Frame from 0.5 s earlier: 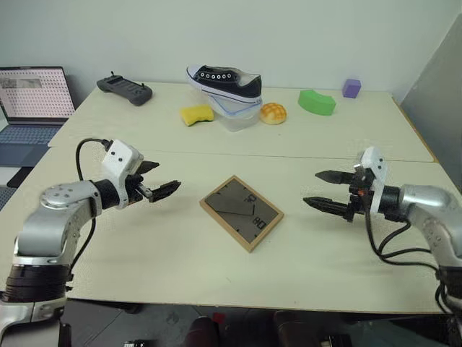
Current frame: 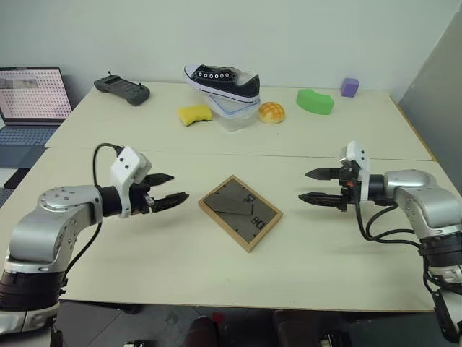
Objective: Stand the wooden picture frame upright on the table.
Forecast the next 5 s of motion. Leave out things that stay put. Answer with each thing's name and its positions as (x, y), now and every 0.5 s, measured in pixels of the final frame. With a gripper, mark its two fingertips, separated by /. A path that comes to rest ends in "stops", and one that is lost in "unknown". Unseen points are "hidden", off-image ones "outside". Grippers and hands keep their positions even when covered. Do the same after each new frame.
wooden picture frame: (241, 212) (242, 215) (242, 218) (243, 220) (243, 220) (239, 218) (234, 210) (240, 192) (245, 170) (247, 161) (249, 162)
left gripper: (174, 177)/(189, 195) (191, 187)/(202, 198) (209, 196)/(215, 201) (218, 205)/(222, 206) (207, 224)/(213, 221) (216, 232)/(222, 229) (229, 232)/(236, 229) (235, 215)/(242, 210) (243, 203)/(250, 198) (245, 197)/(251, 193) (244, 193)/(251, 188)
right gripper: (305, 175)/(298, 197) (291, 191)/(287, 205) (278, 207)/(276, 213) (272, 216)/(272, 217) (277, 215)/(277, 216) (270, 219)/(270, 221) (265, 214)/(265, 216) (282, 169)/(277, 176) (254, 147)/(243, 165) (254, 139)/(241, 162) (283, 135)/(273, 162)

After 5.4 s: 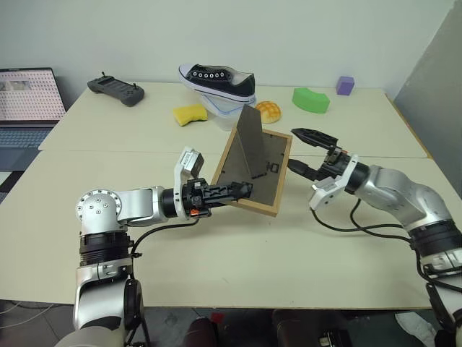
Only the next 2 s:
wooden picture frame: (253, 166) (256, 170) (259, 172) (262, 152) (266, 140)
left gripper: (246, 193)/(253, 188) (250, 198)/(257, 193) (240, 189)/(248, 178) (208, 171)/(225, 169) (191, 163)/(215, 174)
right gripper: (291, 131)/(284, 161) (279, 144)/(278, 159) (276, 148)/(277, 160) (274, 152)/(271, 164) (271, 161)/(263, 171)

